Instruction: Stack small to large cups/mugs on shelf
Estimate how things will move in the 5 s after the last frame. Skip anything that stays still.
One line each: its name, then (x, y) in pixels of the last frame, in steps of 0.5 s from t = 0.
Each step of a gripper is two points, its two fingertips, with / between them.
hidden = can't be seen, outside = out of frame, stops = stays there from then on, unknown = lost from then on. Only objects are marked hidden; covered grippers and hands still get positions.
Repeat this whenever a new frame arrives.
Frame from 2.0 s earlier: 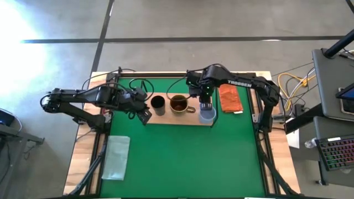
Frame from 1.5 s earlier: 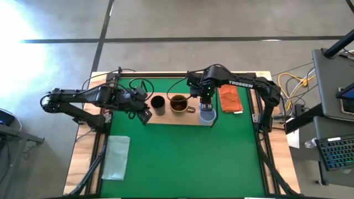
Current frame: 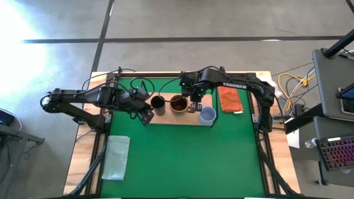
robot's right gripper: (192, 100)/(192, 99) (192, 108)/(192, 108) (188, 115)/(188, 115) (185, 115)/(185, 115) (175, 112)/(175, 112) (174, 107)/(174, 107) (178, 100)/(178, 100) (182, 97)/(182, 97) (184, 99)/(184, 99) (195, 97)/(195, 97) (208, 111)/(208, 111)

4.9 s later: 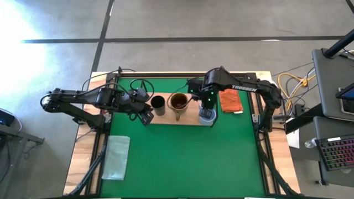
robot's right gripper: (207, 108)/(207, 108) (202, 114)/(202, 114) (201, 121)/(202, 120) (200, 121)/(202, 118) (201, 121)/(202, 118) (203, 119)/(203, 119) (204, 119)/(204, 119) (202, 120)/(201, 118) (205, 113)/(205, 108) (204, 113)/(206, 111) (194, 115)/(194, 113)

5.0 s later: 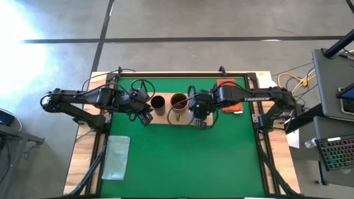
robot's right gripper: (194, 115)/(194, 113) (190, 120)/(189, 115) (190, 118)/(190, 112) (191, 117)/(191, 112) (192, 120)/(192, 115) (195, 119)/(194, 118) (196, 120)/(195, 119) (195, 122)/(194, 120) (195, 121)/(192, 116) (185, 118)/(189, 115) (190, 128)/(194, 128)

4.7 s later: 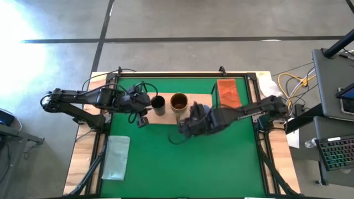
robot's left gripper: (150, 105)/(151, 108) (145, 108)/(145, 111) (133, 103)/(134, 106) (121, 101)/(121, 105) (121, 118)/(120, 121) (144, 130)/(142, 133) (181, 114)/(179, 117) (200, 100)/(200, 101) stops
robot's right gripper: (185, 121)/(190, 120) (192, 132)/(197, 133) (182, 142)/(186, 142) (181, 138)/(183, 138) (182, 118)/(184, 118) (188, 110)/(189, 110) (206, 124)/(206, 124) (212, 142)/(212, 142) (206, 132)/(206, 132) (200, 125)/(201, 125) (200, 126)/(200, 126)

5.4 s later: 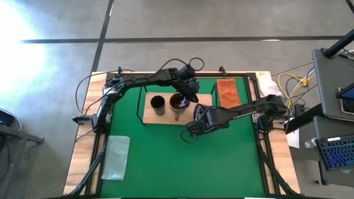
robot's left gripper: (198, 101)/(198, 102) (198, 102)/(198, 103) (198, 102)/(198, 103) (198, 102)/(198, 103) (198, 99)/(198, 100) (194, 98)/(194, 99) (184, 95)/(184, 96) (183, 100)/(182, 101) (182, 100)/(181, 101) (177, 91)/(177, 92) (165, 94)/(165, 95)
robot's right gripper: (205, 125)/(206, 125) (206, 120)/(207, 120) (211, 115)/(212, 115) (211, 114)/(211, 114) (209, 117)/(209, 117) (206, 119)/(207, 119) (207, 117)/(208, 117) (207, 114)/(207, 114) (207, 112)/(207, 112) (205, 116)/(206, 116) (205, 116)/(205, 116)

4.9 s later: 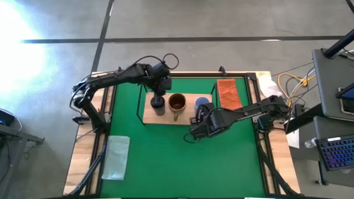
robot's left gripper: (166, 92)/(166, 93) (168, 93)/(168, 94) (172, 99)/(172, 100) (169, 94)/(169, 95) (150, 92)/(150, 93) (142, 106)/(143, 107) (149, 111)/(149, 112) (152, 108)/(152, 109) (155, 101)/(155, 102) (159, 106)/(159, 107) (157, 120)/(156, 121)
robot's right gripper: (205, 116)/(205, 116) (205, 116)/(205, 116) (205, 117)/(205, 117) (206, 117)/(207, 117) (207, 115)/(207, 115) (207, 115)/(207, 115) (207, 115)/(207, 114) (207, 115)/(207, 115) (203, 100)/(203, 100) (189, 110)/(189, 110) (173, 129)/(173, 128)

